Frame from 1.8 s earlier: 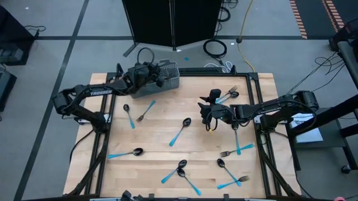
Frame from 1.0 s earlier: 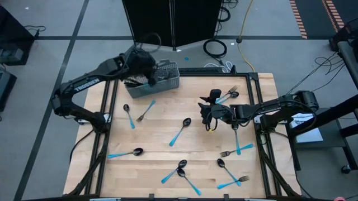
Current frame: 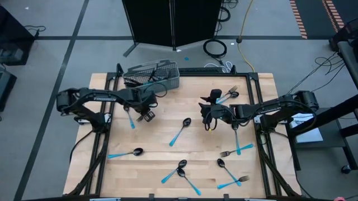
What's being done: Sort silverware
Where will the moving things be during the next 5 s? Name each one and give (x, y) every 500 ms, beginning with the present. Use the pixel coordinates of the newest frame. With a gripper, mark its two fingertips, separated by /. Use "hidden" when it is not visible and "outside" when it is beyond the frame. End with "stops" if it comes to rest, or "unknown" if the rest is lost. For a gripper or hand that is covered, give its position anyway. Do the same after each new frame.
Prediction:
fork with blue handle: (146, 111) (146, 111) hidden hidden hidden hidden hidden hidden hidden hidden (153, 74)
robot's left gripper: (145, 109)/(147, 111) (144, 112)/(145, 115) (144, 114)/(145, 115) (147, 110)/(147, 110) (151, 76)/(151, 76) (150, 60)/(150, 60) (153, 65)/(153, 65) (155, 65)/(153, 67) (159, 68)/(156, 71) (161, 71)/(159, 73) (179, 101)/(179, 104)
robot's right gripper: (199, 102)/(201, 97) (199, 102)/(200, 97) (199, 102)/(200, 97) (199, 102)/(200, 97) (199, 102)/(200, 97) (199, 102)/(200, 97) (199, 102)/(200, 97) (199, 102)/(200, 97) (199, 102)/(200, 97) (200, 102)/(201, 97) (208, 99)/(209, 95)

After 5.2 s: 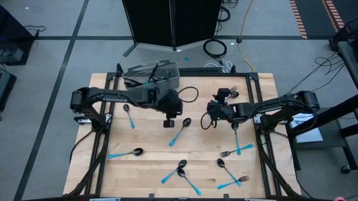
fork with blue handle: (233, 183) (233, 183) (233, 183) (233, 183) (233, 183) (233, 183) (233, 184) (227, 168) (220, 149) (212, 130) (202, 134)
spoon with blue handle: (229, 172) (229, 172) (229, 172) (229, 172) (229, 172) (229, 172) (229, 172) (229, 169) (230, 165) (230, 161) (230, 161)
robot's left gripper: (181, 110)/(180, 114) (189, 119)/(189, 123) (205, 133)/(204, 137) (212, 132)/(211, 136) (196, 109)/(196, 113) (194, 110)/(193, 114) (194, 109)/(193, 113) (194, 109)/(193, 113) (194, 109)/(193, 113) (195, 121)/(196, 123) (197, 129)/(197, 131)
robot's right gripper: (211, 100)/(213, 95) (215, 118)/(216, 113) (226, 132)/(227, 128) (239, 150)/(238, 144) (237, 165)/(236, 160) (235, 188)/(232, 183) (235, 188)/(232, 183) (233, 181)/(232, 180) (228, 164)/(228, 164) (211, 130)/(211, 130) (200, 134)/(200, 134)

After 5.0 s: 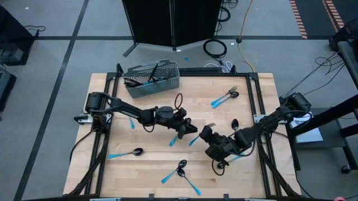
fork with blue handle: (202, 134) (199, 133) (199, 134) (198, 134) (197, 134) (197, 134) (196, 134) (198, 114) (178, 80) (169, 66) (165, 62)
robot's left gripper: (197, 129)/(197, 131) (195, 134)/(196, 136) (195, 134)/(196, 136) (194, 135)/(195, 137) (194, 136)/(194, 138) (194, 136)/(194, 137) (194, 136)/(194, 136) (196, 117)/(196, 117) (174, 76)/(174, 76) (173, 69)/(173, 69) (164, 66)/(164, 66)
robot's right gripper: (200, 134)/(200, 134) (197, 133)/(197, 133) (197, 135)/(197, 135) (196, 134)/(196, 134) (196, 135)/(196, 135) (195, 135)/(195, 135) (195, 135)/(195, 134) (206, 131)/(204, 127) (218, 138)/(217, 134) (219, 138)/(219, 135) (217, 136)/(216, 133)

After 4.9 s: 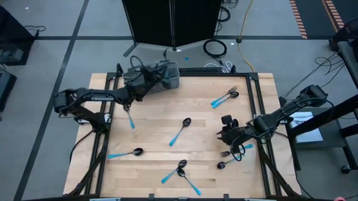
fork with blue handle: (166, 63) (161, 62) (162, 63) (161, 64) (161, 65) (161, 67) (162, 72) (162, 76) stops
robot's left gripper: (167, 66)/(167, 66) (162, 64)/(162, 64) (163, 65)/(163, 65) (160, 65)/(160, 65) (161, 65)/(161, 65) (161, 65)/(162, 65) (159, 63)/(161, 63) (173, 77)/(174, 78) (180, 93)/(181, 96) (182, 97)/(182, 99) (186, 110)/(186, 112)
robot's right gripper: (217, 137)/(217, 134) (215, 133)/(215, 130) (212, 131)/(212, 127) (212, 131)/(211, 127) (212, 131)/(211, 127) (212, 131)/(212, 128) (212, 131)/(212, 128) (212, 131)/(212, 127) (214, 133)/(214, 130) (218, 135)/(219, 132) (220, 141)/(221, 138)

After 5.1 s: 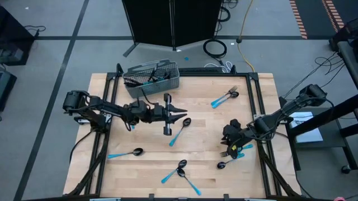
fork with blue handle: (237, 150) (237, 150) (237, 150) (237, 150) (237, 151) (235, 148) (227, 135) (220, 125) (212, 121) (207, 121) (206, 121)
robot's left gripper: (187, 112)/(187, 114) (188, 112)/(189, 115) (203, 111)/(203, 118) (205, 114)/(205, 121) (205, 117)/(205, 124) (205, 117)/(205, 124) (206, 116)/(205, 124) (208, 119)/(207, 126) stops
robot's right gripper: (221, 143)/(222, 140) (228, 154)/(227, 151) (234, 155)/(233, 152) (235, 153)/(234, 149) (234, 152)/(233, 148) (231, 148)/(231, 148) (224, 135)/(224, 135) (218, 122)/(218, 122) (212, 121)/(212, 121) (207, 120)/(207, 120) (206, 120)/(206, 120)

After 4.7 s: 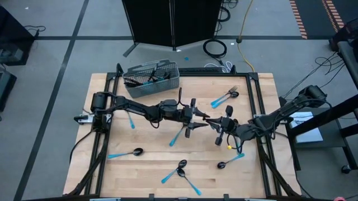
fork with blue handle: (206, 121) (206, 121) (206, 120) (201, 112) (179, 83) (158, 63) (161, 65) (164, 68) (167, 70) stops
robot's left gripper: (210, 118)/(208, 125) (210, 117)/(209, 124) (209, 119)/(209, 122) (209, 116)/(208, 120) (179, 74)/(181, 77) (161, 59)/(163, 61) (160, 62)/(165, 65) (161, 60)/(167, 65) (184, 89)/(186, 98) (201, 108)/(201, 119) (200, 102)/(201, 113)
robot's right gripper: (206, 120)/(206, 120) (207, 120)/(207, 120) (207, 121)/(207, 120) (207, 122)/(209, 117) (212, 130)/(214, 122) (212, 131)/(214, 124) (212, 131)/(214, 124) (212, 125)/(215, 118) (216, 103)/(221, 99) (221, 100)/(225, 95) (221, 92)/(223, 85)

